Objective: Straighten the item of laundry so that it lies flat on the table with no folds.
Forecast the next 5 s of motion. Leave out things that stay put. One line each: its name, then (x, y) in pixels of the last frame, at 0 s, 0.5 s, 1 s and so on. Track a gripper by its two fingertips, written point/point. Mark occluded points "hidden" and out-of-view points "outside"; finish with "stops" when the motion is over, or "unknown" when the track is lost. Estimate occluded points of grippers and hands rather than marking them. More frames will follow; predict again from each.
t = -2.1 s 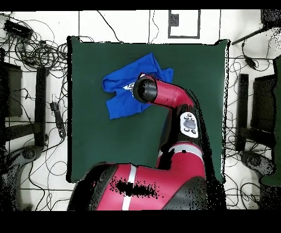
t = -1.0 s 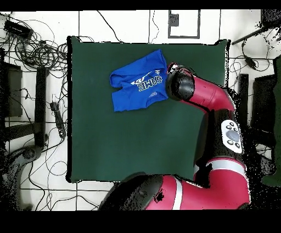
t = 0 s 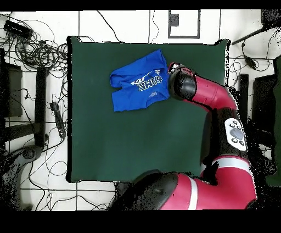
gripper: (179, 65)/(186, 69) (176, 64)/(183, 68) (166, 63)/(173, 68) (163, 66)/(170, 70) (164, 66)/(171, 70) (169, 64)/(176, 68) (179, 63)/(187, 67) (178, 67)/(185, 71) (173, 71)/(180, 75) (171, 72)/(179, 75) (169, 75)/(177, 78)

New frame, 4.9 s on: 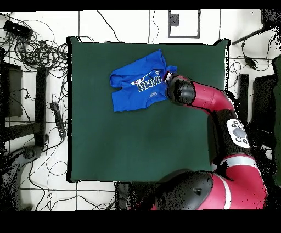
blue printed T-shirt: (142, 82) (142, 82) (142, 82) (142, 83) (141, 83) (138, 83) (134, 82) (134, 82) (135, 83) (136, 83) (138, 82)
gripper: (170, 74)/(178, 77) (169, 75)/(176, 78) (173, 75)/(175, 76) (174, 76)/(174, 76) (174, 77)/(174, 77) (157, 76)/(157, 76) (143, 72)/(143, 72) (145, 71)/(145, 71) (147, 76)/(153, 78) (147, 75)/(155, 77) (155, 71)/(163, 74)

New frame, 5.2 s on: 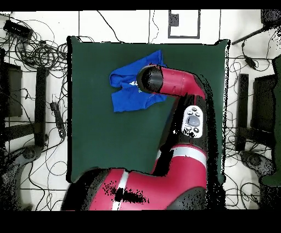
blue printed T-shirt: (139, 82) (141, 82) (141, 82) (141, 82) (141, 83) (141, 83) (140, 83) (140, 83) (139, 83) (136, 83) (130, 82)
gripper: (161, 68)/(169, 72) (171, 66)/(179, 71) (169, 66)/(176, 70) (167, 66)/(175, 71) (172, 72)/(179, 76) (169, 72)/(177, 76) (170, 72)/(170, 72) (170, 72)/(170, 72) (164, 71)/(164, 71) (151, 72)/(151, 72) (139, 71)/(139, 71)

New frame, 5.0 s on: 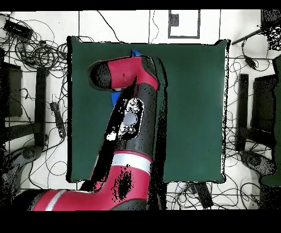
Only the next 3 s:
gripper: (140, 71)/(140, 71) (138, 70)/(138, 70) (140, 72)/(140, 72) (135, 72)/(135, 72) (127, 68)/(133, 73) (126, 61)/(133, 67) (131, 52)/(138, 59)

